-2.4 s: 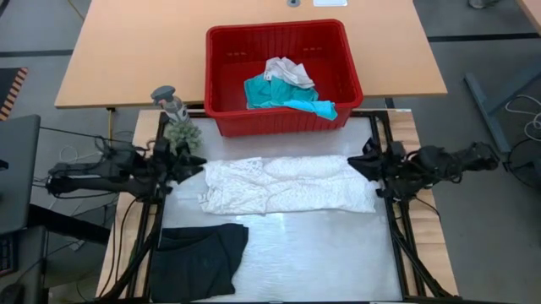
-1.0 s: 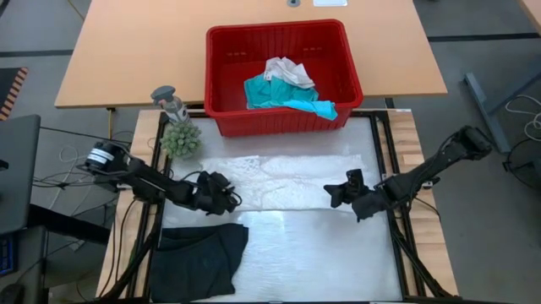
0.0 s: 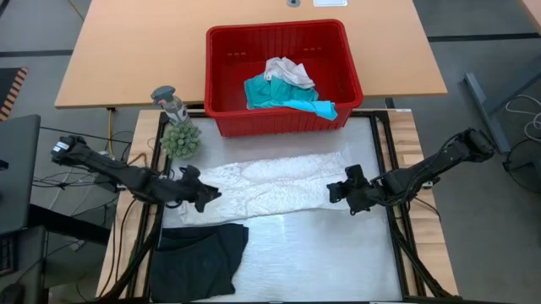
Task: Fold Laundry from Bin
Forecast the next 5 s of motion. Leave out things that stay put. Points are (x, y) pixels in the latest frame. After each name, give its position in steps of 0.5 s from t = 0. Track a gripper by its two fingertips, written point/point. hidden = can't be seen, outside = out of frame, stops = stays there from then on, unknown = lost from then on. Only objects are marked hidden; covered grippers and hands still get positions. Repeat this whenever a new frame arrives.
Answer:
white garment: (265, 187) (265, 187) (265, 187) (265, 187) (265, 187) (265, 187) (266, 187) (270, 186) (268, 186) (258, 188) (251, 190)
robot's left gripper: (219, 190)/(222, 194) (227, 174)/(227, 178) (226, 170)/(224, 174) (220, 152)/(218, 155) (218, 143)/(219, 146) (224, 146)/(226, 148) (225, 148)/(227, 150) (226, 152)/(228, 155) (226, 153)/(228, 157) (227, 157)/(229, 160) (227, 158)/(229, 162)
robot's right gripper: (326, 186)/(330, 185) (329, 214)/(338, 215) (331, 175)/(339, 179) (338, 171)/(348, 170) (338, 176)/(349, 174) (334, 182)/(345, 179) (340, 179)/(341, 179) (344, 169)/(345, 169) (326, 164)/(327, 164) (295, 170)/(296, 169) (274, 181)/(277, 179)

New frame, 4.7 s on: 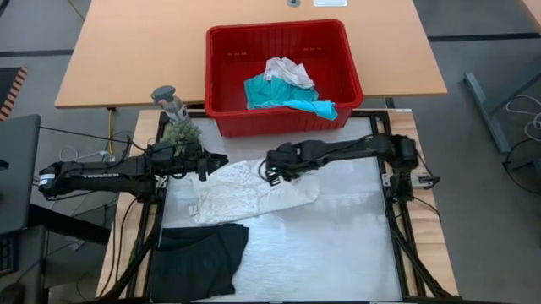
white garment: (254, 189) (249, 190) (248, 190) (247, 189) (240, 188) (236, 188) stops
robot's right gripper: (285, 173)/(286, 172) (267, 186)/(275, 181) (272, 170)/(283, 162) (298, 184)/(303, 181) (277, 186)/(281, 184) (261, 188)/(264, 184) (260, 208)/(264, 197) (259, 202)/(266, 191) (258, 203)/(263, 197) (253, 193)/(253, 193) (244, 188)/(246, 185)

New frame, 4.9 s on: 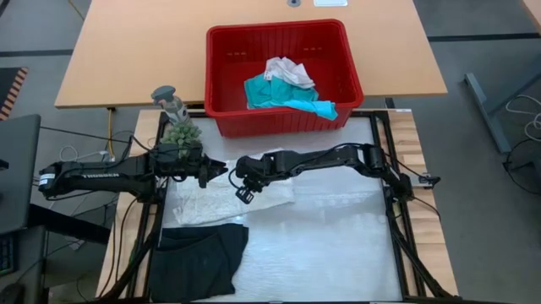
robot's left gripper: (226, 165)/(228, 169) (226, 165)/(228, 170) (225, 166)/(227, 171) (225, 167)/(227, 172) (224, 169)/(226, 173) (224, 171)/(227, 175) (240, 175)/(240, 180) (255, 180)/(257, 186) (255, 187)/(258, 193) stops
robot's right gripper: (245, 185)/(246, 184) (242, 196)/(247, 187) (245, 197)/(247, 189) (254, 206)/(254, 206) (254, 200)/(254, 200) (250, 185)/(250, 184) (294, 172)/(299, 165) (289, 165)/(301, 160) (281, 174)/(293, 173) (284, 179)/(295, 177) (285, 182)/(286, 182)

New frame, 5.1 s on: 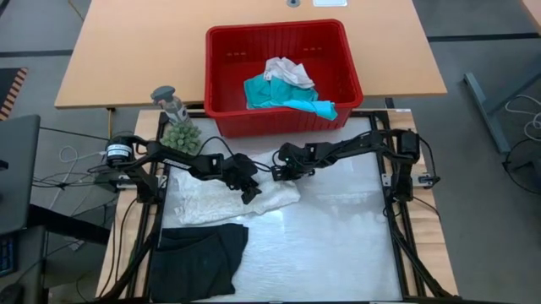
white garment: (238, 188) (267, 186) (284, 182) (284, 181) (283, 180) (282, 179) (273, 180) (266, 182) (267, 183) (271, 184) (276, 185)
robot's left gripper: (255, 187)/(258, 193) (277, 184)/(278, 190) (256, 181)/(256, 188) (241, 187)/(242, 191) (246, 197)/(246, 197) (258, 192)/(258, 192) (258, 194)/(258, 194) (242, 185)/(242, 185) (233, 183)/(233, 183) (241, 194)/(241, 194) (266, 194)/(266, 194)
robot's right gripper: (286, 182)/(288, 182) (317, 176)/(319, 175) (334, 168)/(336, 168) (323, 170)/(326, 170) (316, 167)/(319, 167) (307, 164)/(310, 164) (287, 171)/(289, 170) (277, 172)/(279, 171) (276, 175)/(278, 174) (277, 176)/(279, 175) (285, 176)/(287, 175)

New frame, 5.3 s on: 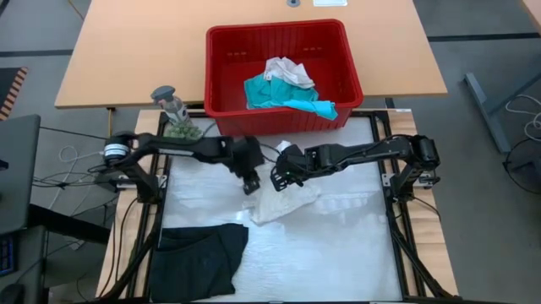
white garment: (279, 185) (270, 187) (261, 190) (257, 191) (257, 191) (257, 191) (251, 194) (241, 198) (237, 202) stops
robot's left gripper: (260, 180)/(260, 180) (244, 158)/(244, 158) (249, 162)/(249, 162) (228, 152)/(228, 152) (211, 145)/(211, 145) (209, 145)/(209, 145) (209, 145)/(209, 145) (209, 144)/(209, 144) (209, 141)/(209, 141) (208, 143)/(208, 143) (208, 159)/(208, 159)
robot's right gripper: (284, 175)/(286, 174) (268, 181)/(274, 176) (262, 191)/(269, 183) (254, 196)/(260, 183) (252, 201)/(258, 187) (255, 191)/(257, 189) (240, 190)/(240, 190) (224, 207)/(224, 206) (223, 218)/(223, 214) (229, 200)/(230, 188) (249, 180)/(253, 170)

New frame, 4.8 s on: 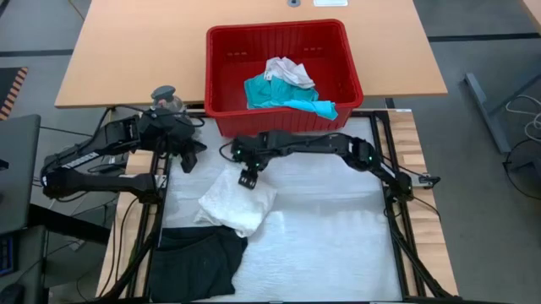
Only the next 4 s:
white garment: (237, 202) (237, 202) (237, 203) (238, 203) (237, 197) (236, 191) (229, 203) (215, 231) (202, 259)
robot's left gripper: (206, 147)/(206, 147) (211, 165)/(211, 165) (213, 165)/(213, 165) (213, 165)/(213, 165) (208, 160)/(208, 160) (193, 159)/(193, 159) (189, 161)/(189, 161) (187, 162)/(187, 162) (171, 158)/(171, 158)
robot's right gripper: (244, 179)/(249, 169) (247, 181)/(251, 170) (248, 190)/(253, 178) (258, 185)/(260, 183) (258, 167)/(259, 166) (249, 166)/(250, 164) (226, 168)/(227, 166) (211, 187)/(212, 185) (209, 246)/(208, 243)

